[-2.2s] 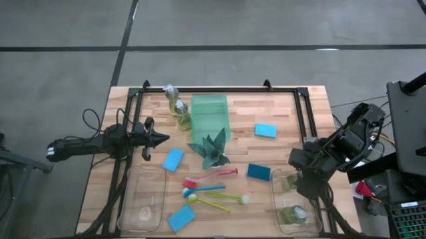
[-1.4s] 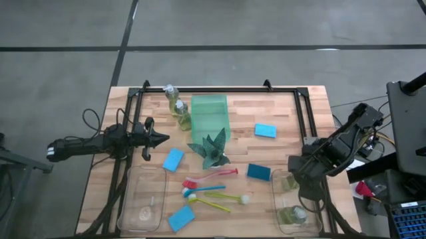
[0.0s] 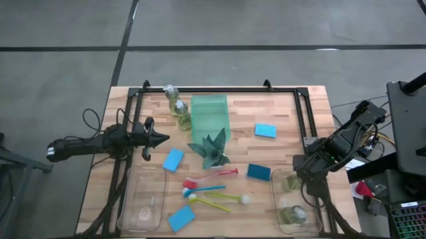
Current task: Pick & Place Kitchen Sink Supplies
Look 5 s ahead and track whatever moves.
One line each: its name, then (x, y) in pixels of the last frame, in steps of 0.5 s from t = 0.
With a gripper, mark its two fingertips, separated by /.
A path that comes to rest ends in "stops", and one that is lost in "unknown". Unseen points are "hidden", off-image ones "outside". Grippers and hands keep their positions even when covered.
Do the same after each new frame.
green soap bottle: (294, 181) (292, 182) (290, 182) stops
robot's right gripper: (311, 183)/(311, 176) (308, 183)/(308, 177) (302, 182)/(303, 180) (296, 183)/(296, 181) (297, 182)/(297, 181) (300, 183)/(300, 179) (312, 184)/(313, 176) (308, 169)/(309, 167) (288, 146)/(288, 146) (283, 128)/(283, 128) (274, 133)/(274, 133)

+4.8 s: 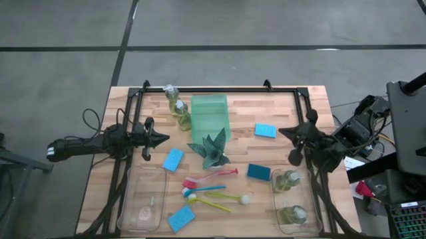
robot's left gripper: (170, 138)/(170, 138) (170, 138)/(170, 138) (164, 123)/(164, 124) (172, 117)/(176, 126) (173, 110)/(181, 121) (175, 107)/(184, 116) (178, 105)/(188, 113) (180, 106)/(186, 112) (181, 106)/(187, 112) (181, 102)/(188, 108) (190, 104)/(194, 113)
robot's right gripper: (279, 130)/(279, 130) (270, 129)/(270, 129) (266, 122)/(266, 122) (265, 122)/(265, 122) (268, 120)/(268, 120) (267, 120)/(267, 120) (267, 120)/(267, 120) (266, 120)/(266, 120) (258, 126)/(258, 126) (254, 128)/(257, 121) (248, 132)/(249, 122)

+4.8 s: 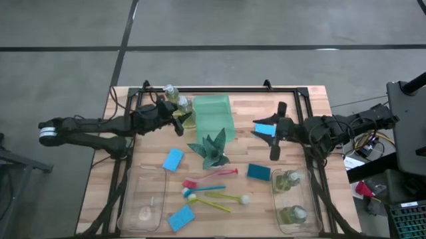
green soap bottle: (186, 112) (191, 110) (206, 106) (222, 114) (236, 121) (238, 123) (238, 125) (238, 125) (239, 124) (238, 123) (247, 120)
robot's left gripper: (186, 104)/(191, 111) (191, 100)/(195, 110) (207, 95)/(210, 106) (230, 104)/(231, 115) (240, 112)/(240, 123) (242, 115)/(241, 126) (242, 116)/(241, 127) (242, 116)/(241, 128) (241, 114)/(241, 126) (240, 107)/(241, 124) (227, 103)/(228, 121)
robot's right gripper: (251, 132)/(252, 123) (246, 126)/(248, 114) (242, 117)/(244, 106) (243, 116)/(246, 102) (243, 116)/(246, 102) (241, 121)/(242, 107) (233, 122)/(234, 110) (233, 120)/(234, 113) (234, 119)/(234, 113) (234, 117)/(235, 112) (244, 111)/(245, 105)

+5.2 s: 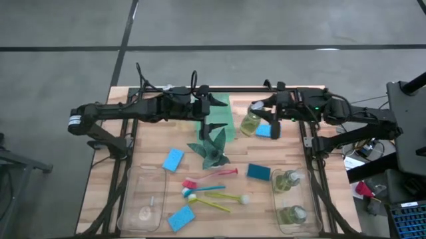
green soap bottle: (252, 119) (271, 122) (286, 130) (298, 138) (308, 149) (308, 157) (306, 164) (301, 168) (297, 170) (295, 170) (295, 173)
robot's right gripper: (251, 110)/(252, 105) (274, 110)/(275, 105) (287, 120)/(287, 114) (299, 130)/(298, 125) (309, 139)/(306, 135) (306, 147)/(303, 143) (303, 155)/(300, 151) (297, 158)/(294, 154) (293, 164)/(290, 160) (293, 161)/(290, 157) (294, 167)/(290, 162)

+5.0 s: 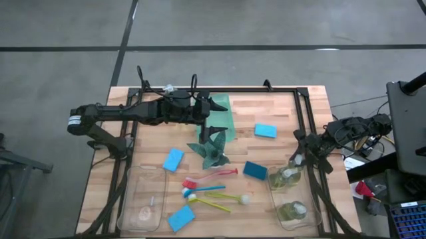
green soap bottle: (295, 173) (295, 174) (296, 177) (298, 181) stops
robot's left gripper: (227, 110)/(227, 127) (227, 110)/(227, 127) (227, 110)/(227, 127) (220, 110)/(222, 127) (178, 93)/(190, 104) (160, 101)/(173, 108) (161, 100)/(173, 105) (162, 100)/(175, 106) (162, 98)/(176, 104) (166, 94)/(179, 100) (170, 93)/(181, 99)
robot's right gripper: (294, 167)/(290, 162) (295, 168)/(289, 162) (304, 167)/(296, 160) (302, 159)/(295, 151) (285, 157)/(281, 149) (282, 158)/(278, 150) (280, 157)/(277, 150) (278, 159)/(274, 152) stops

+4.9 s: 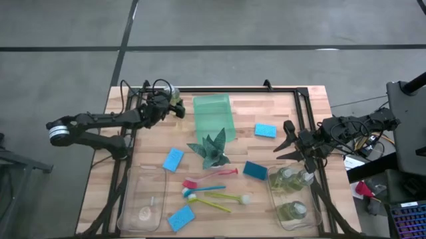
green soap bottle: (174, 101) (176, 101) (180, 99) (187, 97) (192, 92) (208, 98) (224, 104) (235, 111) (237, 114) stops
robot's left gripper: (170, 93)/(181, 99) (172, 94)/(179, 98) (174, 91)/(181, 95) (184, 88)/(190, 93) (190, 83)/(196, 91) (203, 87)/(207, 96) (224, 95)/(226, 105) (237, 103)/(238, 114) (238, 106)/(239, 116) stops
robot's right gripper: (276, 159)/(273, 153) (276, 158)/(273, 154) (271, 159)/(269, 156) (266, 146)/(266, 144) (264, 143)/(263, 139) (263, 134)/(262, 120) (257, 124)/(258, 108) (249, 111)/(251, 97) (237, 110)/(239, 96) (233, 111)/(235, 99) (233, 108)/(234, 103)

